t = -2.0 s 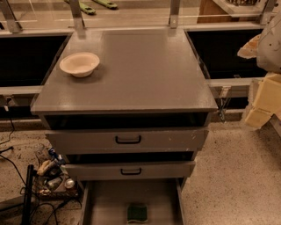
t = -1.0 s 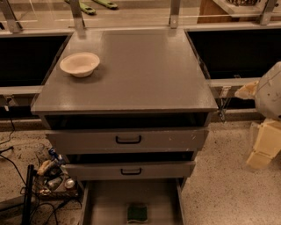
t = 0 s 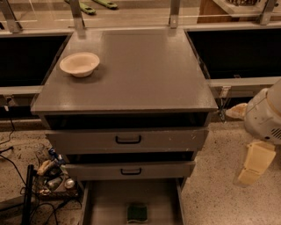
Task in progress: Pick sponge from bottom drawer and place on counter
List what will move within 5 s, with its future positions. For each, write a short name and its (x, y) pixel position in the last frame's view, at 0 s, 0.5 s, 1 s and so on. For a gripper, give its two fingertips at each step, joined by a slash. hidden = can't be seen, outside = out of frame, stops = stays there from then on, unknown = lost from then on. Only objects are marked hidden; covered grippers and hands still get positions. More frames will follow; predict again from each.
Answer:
robot gripper with yellow fingers: (241, 184)/(226, 113) (231, 190)/(217, 125) (229, 193)/(215, 130) (221, 202)/(211, 138) (213, 210)/(203, 148) (208, 214)/(196, 156) (205, 215)/(196, 158) (202, 217)/(195, 163) (199, 218)/(194, 164) (191, 215)/(185, 166) (186, 216)/(178, 169)

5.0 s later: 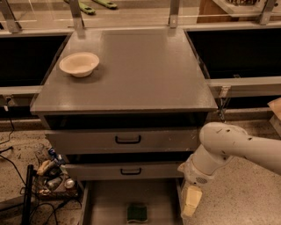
robot gripper with yellow fingers: (186, 216)/(178, 169) (183, 216)/(176, 170) (176, 218)/(171, 173) (168, 219)/(166, 178) (166, 219)/(165, 180) (163, 221)/(164, 183) (162, 222)/(164, 184) (161, 223)/(163, 186) (160, 223)/(163, 188) (159, 223)/(162, 186) (154, 221)/(158, 187)

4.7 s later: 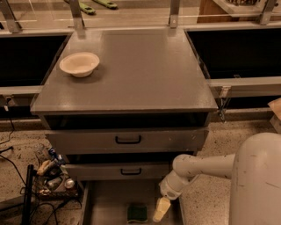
robot gripper with yellow fingers: (156, 221)/(159, 185) (153, 222)/(158, 188) (151, 223)/(156, 189) (148, 223)/(154, 191) (147, 223)/(152, 193) (147, 223)/(151, 195) (147, 223)/(151, 196) (148, 223)/(151, 197) (151, 223)/(152, 200) (149, 223)/(152, 198) (149, 223)/(152, 198)

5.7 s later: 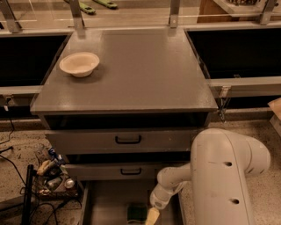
robot gripper with yellow fingers: (148, 223)/(151, 197) (148, 223)/(151, 199) (150, 223)/(150, 201) (150, 223)/(149, 201) (148, 223)/(146, 203) (146, 223)/(145, 203) (144, 223)/(144, 203) (144, 223)/(144, 204) (138, 223)/(139, 204) stops

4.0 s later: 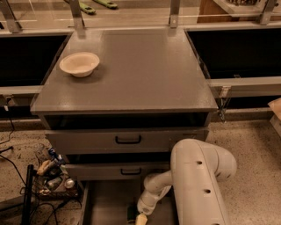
green sponge: (137, 214) (137, 214) (137, 214) (137, 214) (137, 214) (137, 214) (137, 214) (137, 214) (136, 216) (135, 220) (134, 223)
robot gripper with yellow fingers: (138, 223)/(139, 204) (138, 223)/(139, 204) (138, 223)/(139, 204) (138, 223)/(139, 204) (136, 223)/(137, 203) (134, 223)/(136, 203) (134, 223)/(136, 203) (135, 223)/(137, 204) (136, 223)/(137, 209) (136, 223)/(137, 214) (136, 223)/(137, 220)

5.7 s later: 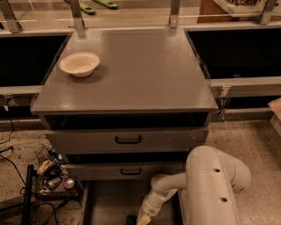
robot gripper with yellow fingers: (136, 223)/(137, 220) (136, 223)/(137, 220) (138, 223)/(138, 217) (141, 223)/(139, 212) (144, 223)/(140, 207) (144, 223)/(141, 206) (144, 223)/(142, 205) (143, 223)/(144, 205) (143, 223)/(145, 205) stops

